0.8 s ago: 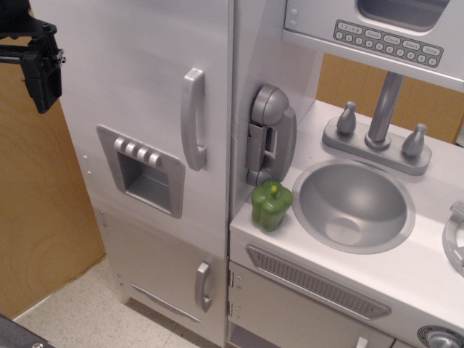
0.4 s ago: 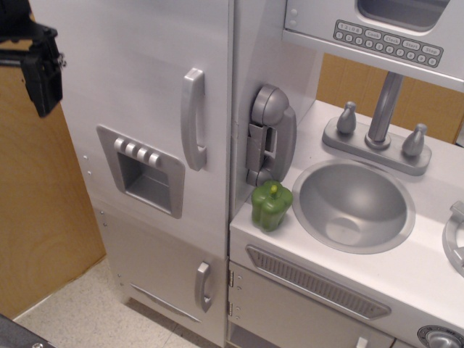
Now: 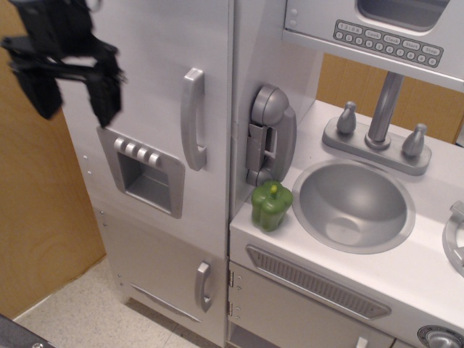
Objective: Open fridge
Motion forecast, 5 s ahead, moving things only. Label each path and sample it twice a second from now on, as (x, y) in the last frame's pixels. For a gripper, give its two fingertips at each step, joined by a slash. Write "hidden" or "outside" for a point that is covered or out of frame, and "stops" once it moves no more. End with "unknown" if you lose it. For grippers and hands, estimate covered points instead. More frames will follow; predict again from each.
silver fridge door with ice dispenser: (149, 112) (149, 112) (149, 112) (149, 112) (149, 112) (143, 115) (133, 120) (123, 126) (121, 127) (104, 140) (76, 163)
black robot gripper: (48, 118)/(104, 127) (105, 127)/(159, 137) (149, 128)/(200, 140) (165, 123)/(210, 135) (174, 123)/(203, 132) (172, 143)/(197, 153) (164, 175)/(203, 194) (155, 207)/(208, 235) (205, 178)/(262, 197) (185, 154)/(241, 169) (108, 146)/(162, 161)

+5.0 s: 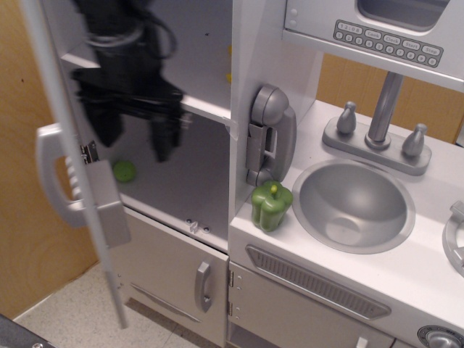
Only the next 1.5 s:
silver fridge door with ice dispenser: (76, 163) (61, 148) (45, 132) (33, 120)
black robot gripper: (108, 146)/(162, 161) (69, 137)/(108, 151) (31, 129)/(54, 140) (0, 122)/(10, 132)

